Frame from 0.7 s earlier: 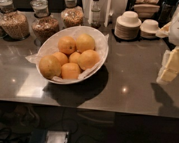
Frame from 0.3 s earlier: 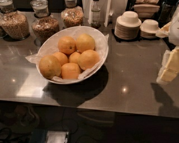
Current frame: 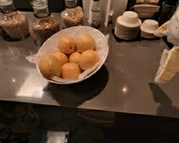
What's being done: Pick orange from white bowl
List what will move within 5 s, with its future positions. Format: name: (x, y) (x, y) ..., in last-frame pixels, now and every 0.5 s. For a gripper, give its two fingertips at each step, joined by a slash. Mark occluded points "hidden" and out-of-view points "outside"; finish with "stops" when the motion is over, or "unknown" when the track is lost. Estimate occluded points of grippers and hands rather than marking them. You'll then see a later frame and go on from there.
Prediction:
robot gripper: (154, 34)/(157, 81) (130, 24)/(137, 72) (108, 24)/(118, 71) (88, 28)/(99, 73) (77, 29)/(89, 74) (65, 28)/(78, 74) (36, 27)/(55, 73) (17, 26)/(41, 73) (20, 28)/(43, 74) (33, 40)/(49, 82) (35, 45)/(49, 84)

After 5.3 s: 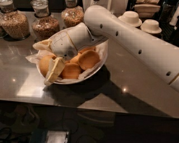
greenish orange: (50, 67) (49, 67) (48, 66) (48, 66) (49, 66) (49, 66) (48, 66) (48, 65) (47, 65) (48, 65) (47, 59)
robot gripper: (33, 46)/(46, 84) (30, 46)/(43, 84) (31, 47)/(40, 85) (33, 46)/(42, 85) (41, 45)/(47, 82) (40, 47)/(47, 84) (39, 51)/(44, 80) (37, 55)/(41, 77) (37, 55)/(40, 75) (38, 55)/(41, 75) (37, 49)/(40, 71)

